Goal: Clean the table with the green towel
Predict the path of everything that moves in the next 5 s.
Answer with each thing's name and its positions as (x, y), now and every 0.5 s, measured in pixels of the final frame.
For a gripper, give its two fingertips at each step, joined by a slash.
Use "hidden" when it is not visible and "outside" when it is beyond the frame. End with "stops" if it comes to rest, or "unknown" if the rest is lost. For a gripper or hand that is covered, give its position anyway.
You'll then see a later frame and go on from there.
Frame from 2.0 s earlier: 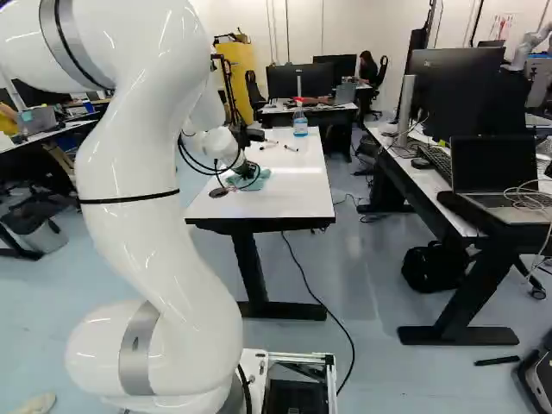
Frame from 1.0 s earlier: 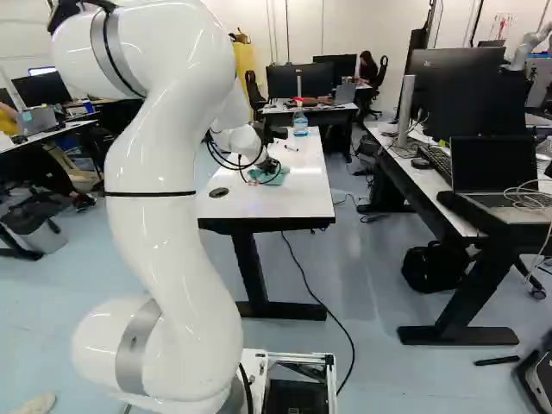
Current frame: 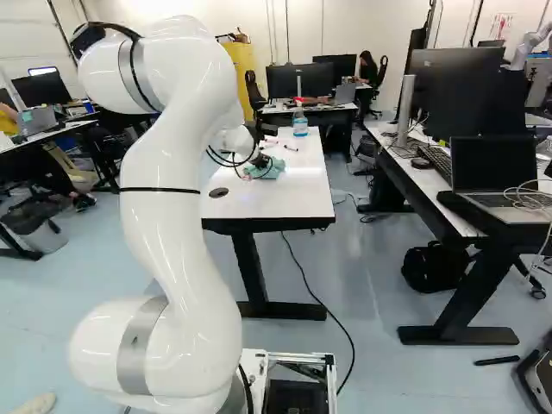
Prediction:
green towel: (265, 168) (257, 168) (250, 171) (245, 176) (248, 178) (255, 177) (260, 176) (260, 176) (258, 180) (253, 185) (249, 189)
robot's right gripper: (266, 168)/(267, 168) (255, 168)/(257, 169) (246, 171)/(248, 172) (244, 176)/(246, 176) (251, 179)/(252, 179) (262, 178)/(263, 179) (266, 176)/(267, 176) (264, 173)/(266, 173) (260, 177)/(261, 178) (254, 182)/(255, 182) (247, 183)/(249, 184)

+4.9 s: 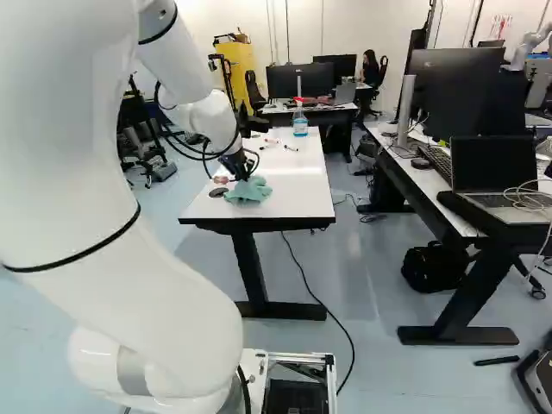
green towel: (249, 190) (246, 187) (257, 184) (268, 180) (281, 180) (295, 182) (301, 184) (301, 196) stops
robot's right gripper: (248, 184)/(250, 184) (246, 177)/(247, 177) (256, 167)/(257, 167) (270, 166)/(271, 166) (284, 166)/(285, 167) (298, 168)/(299, 169) (305, 171)/(306, 172) (300, 169)/(311, 174) (288, 161)/(322, 177) stops

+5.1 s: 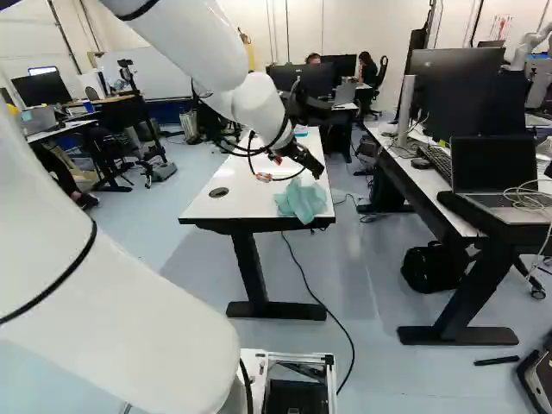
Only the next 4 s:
robot's right gripper: (285, 165)/(320, 179) (281, 171)/(316, 183) (272, 178)/(308, 187) (260, 186)/(296, 191) (248, 192)/(285, 195) (240, 196)/(278, 197) (236, 198)/(274, 198) (236, 198)/(274, 198) unknown

